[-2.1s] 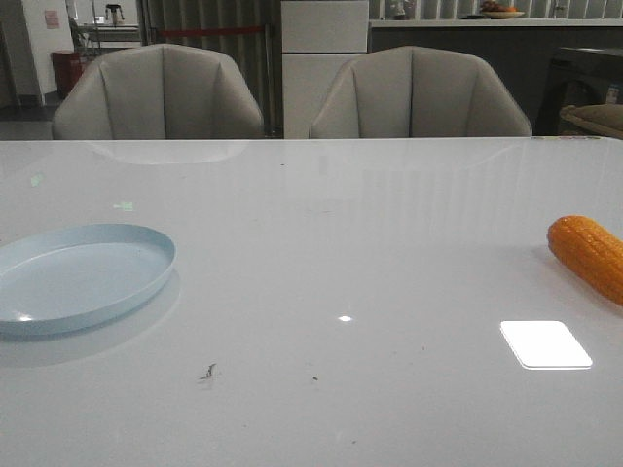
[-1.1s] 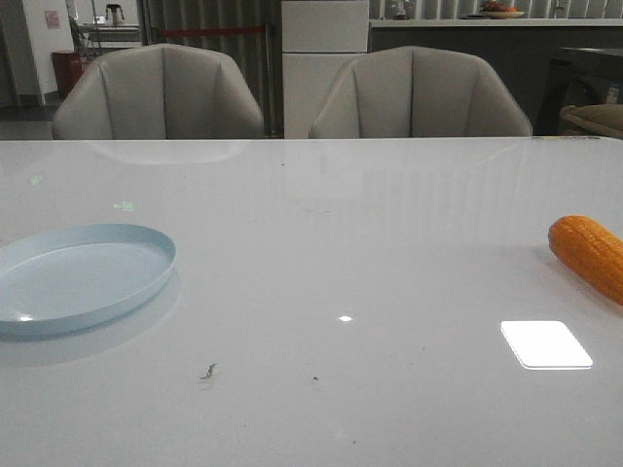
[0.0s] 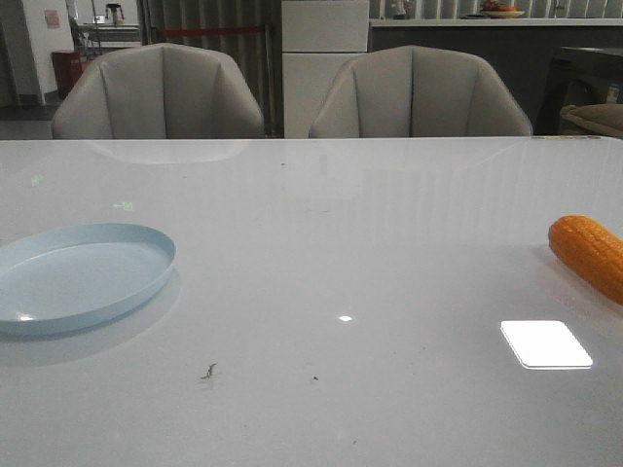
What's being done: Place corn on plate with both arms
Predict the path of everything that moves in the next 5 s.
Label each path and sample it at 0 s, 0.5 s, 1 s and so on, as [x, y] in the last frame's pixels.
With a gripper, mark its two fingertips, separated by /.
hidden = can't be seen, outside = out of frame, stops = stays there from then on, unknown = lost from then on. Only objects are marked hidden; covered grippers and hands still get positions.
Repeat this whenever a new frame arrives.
light blue plate: [69, 278] [69, 278] [69, 278] [69, 278] [71, 278] [93, 251] [172, 117] [290, 152] [330, 234] [335, 266] [336, 270]
robot's left gripper: outside outside outside outside/[16, 273] outside/[22, 283] outside/[6, 272] [93, 120]/[103, 114] [221, 155]/[231, 150] [254, 244]/[264, 239] [248, 273]/[273, 262] [171, 91]/[195, 84]

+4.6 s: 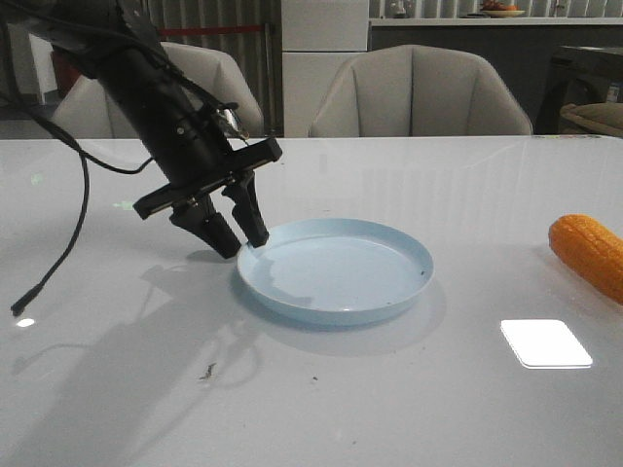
orange corn cob: [601, 260] [601, 260] [601, 260] [601, 260] [603, 259] [581, 243] [446, 156] [375, 189] [347, 244] [344, 250] [343, 255]
robot's left gripper: [244, 262]/[269, 252] [128, 32]/[153, 26] outside outside outside outside outside outside stops
robot's right gripper: outside outside [581, 66]/outside [554, 221]/[618, 219] [554, 254]/[617, 251] [556, 255]/[605, 252] [402, 130]/[442, 123] [297, 233]/[336, 221] [290, 253]/[338, 237] [300, 98]/[352, 89] outside

